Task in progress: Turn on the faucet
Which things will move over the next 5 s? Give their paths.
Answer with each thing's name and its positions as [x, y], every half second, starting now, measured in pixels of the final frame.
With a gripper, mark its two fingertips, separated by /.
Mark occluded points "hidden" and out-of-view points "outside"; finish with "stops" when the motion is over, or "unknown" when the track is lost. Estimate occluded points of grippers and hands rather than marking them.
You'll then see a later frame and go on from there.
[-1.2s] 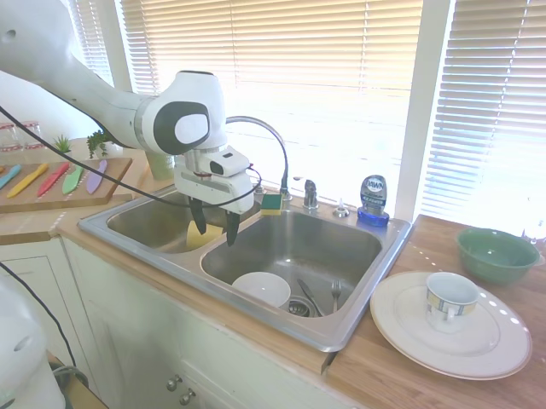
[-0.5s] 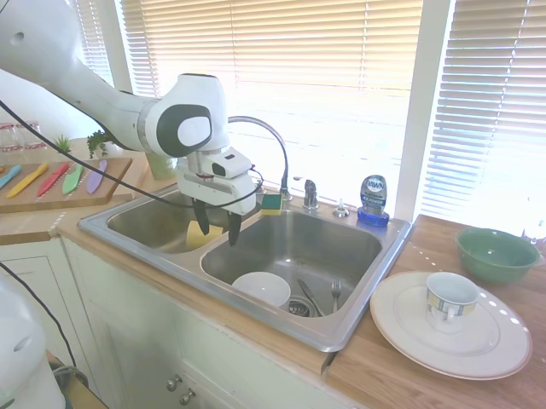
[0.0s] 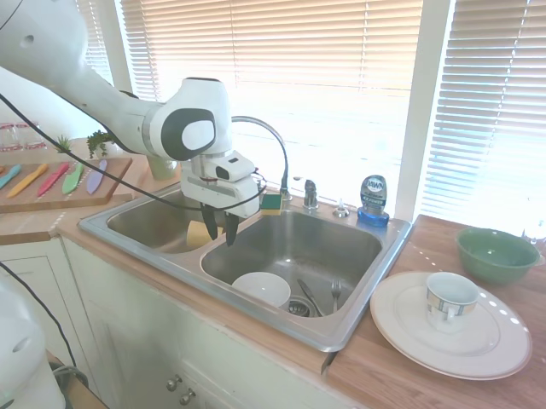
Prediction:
chrome faucet handle: [310, 187] [310, 187] [310, 187] [310, 185] [310, 183] [310, 183] [310, 183] [310, 182] [313, 174] stops
gripper: [233, 246]/[217, 238] [240, 232]/[235, 230] [270, 208]/[270, 208] [292, 188]/[292, 188] [291, 174]/[291, 174] [286, 191]/[286, 191] [286, 200]/[286, 200] [299, 184]/[299, 184] [310, 168]/[310, 168] [306, 175]/[306, 175] [277, 208]/[277, 208]

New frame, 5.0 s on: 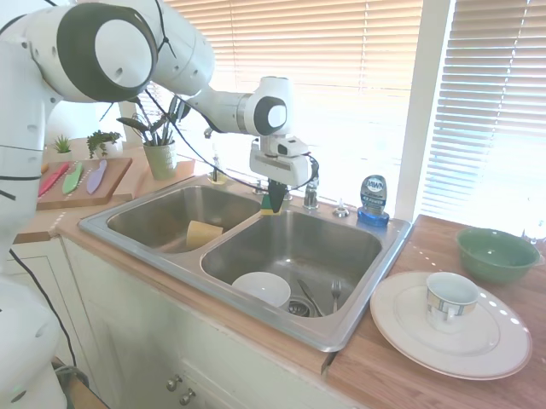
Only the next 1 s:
gripper: [277, 208]/[277, 208] [243, 224]/[243, 224] [239, 228]/[235, 226]

